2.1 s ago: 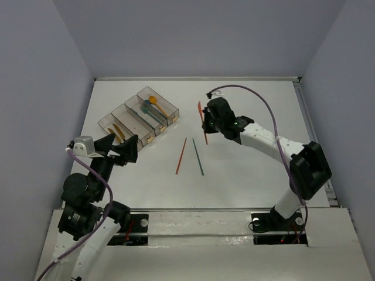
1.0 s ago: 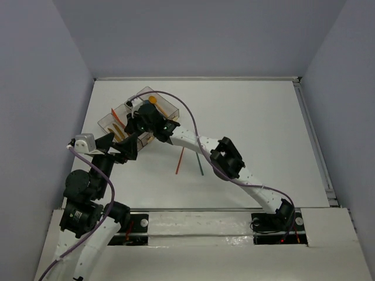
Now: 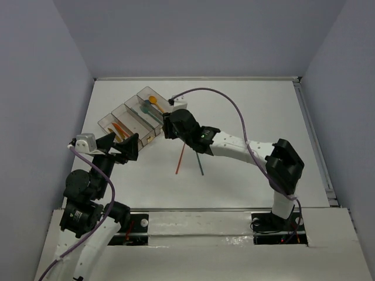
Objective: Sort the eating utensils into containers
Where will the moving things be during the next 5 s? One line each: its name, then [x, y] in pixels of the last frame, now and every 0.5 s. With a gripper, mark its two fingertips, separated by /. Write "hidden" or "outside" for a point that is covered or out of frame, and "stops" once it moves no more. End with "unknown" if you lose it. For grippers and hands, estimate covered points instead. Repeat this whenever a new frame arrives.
orange chopstick: [181, 156] [181, 156] [180, 156] [179, 156] [181, 155] [183, 156] [183, 152] [138, 129] [126, 119] [130, 118] [132, 122]
robot's right gripper: [163, 127]/[169, 126] [185, 156]/[192, 155] [179, 158]/[186, 157] [176, 156]/[184, 155] [179, 154]/[182, 154] [184, 156]/[184, 156] [185, 151]/[185, 151] [138, 129]/[138, 129] [128, 123]/[128, 123] [131, 120]/[131, 120] [133, 125]/[133, 125]

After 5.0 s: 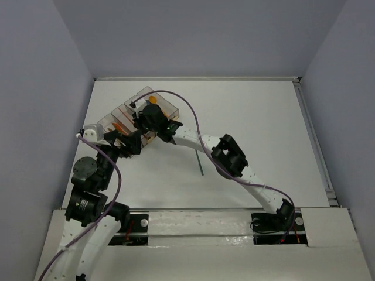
orange chopstick: [132, 122] [132, 124] [132, 122] [131, 117] [130, 123] [129, 122] [143, 108] [156, 98] [152, 102] [138, 105] [132, 111]
robot's left gripper: [117, 129]/[139, 129] [117, 128]/[140, 127] [117, 128]/[139, 127] [113, 123]/[136, 120] [102, 116]/[126, 110] [102, 117]/[126, 112] [103, 120]/[127, 115] [105, 119]/[128, 114] [103, 119]/[127, 112] [100, 121]/[123, 113] [102, 123]/[125, 114]
robot's right gripper: [133, 125]/[133, 125] [134, 127]/[134, 127] [134, 126]/[134, 126] [132, 117]/[132, 117] [129, 125]/[129, 125] [130, 125]/[130, 125] [151, 100]/[151, 100] [156, 100]/[156, 100] [152, 104]/[152, 104] [139, 107]/[139, 107] [133, 114]/[133, 114]

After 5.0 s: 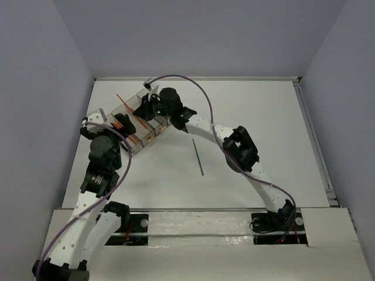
orange chopstick: [132, 111] [133, 118] [135, 117] [134, 121] [137, 127] stops
teal chopstick: [198, 157] [198, 157] [198, 157] [198, 157] [198, 157] [198, 157] [198, 157] [198, 157] [200, 155] [187, 144] [141, 114]
robot's left gripper: [102, 123]/[125, 114] [102, 123]/[124, 114] [101, 122]/[124, 114] [100, 122]/[123, 114] [100, 122]/[123, 114] [99, 122]/[122, 115] [99, 123]/[122, 117] [99, 123]/[122, 117] [99, 123]/[122, 117] [98, 124]/[120, 118] [95, 125]/[118, 119]
robot's right gripper: [133, 114]/[133, 114] [135, 121]/[135, 121] [135, 119]/[135, 119] [132, 125]/[134, 124] [131, 130]/[135, 127] [150, 116]/[154, 114] [202, 151]/[210, 149] [197, 158]/[205, 155] [201, 157]/[201, 157] [187, 144]/[187, 144] [136, 112]/[136, 112]

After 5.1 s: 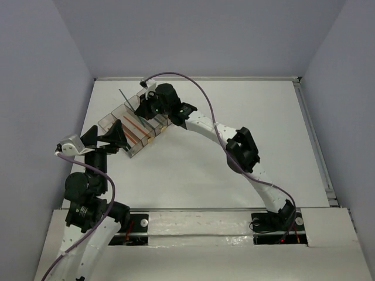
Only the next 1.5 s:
teal chopstick: [132, 108] [134, 117] [138, 124] [138, 124]
robot's right gripper: [134, 113]/[134, 113] [132, 124]/[136, 121] [134, 119]/[146, 110] [219, 100]/[241, 98]

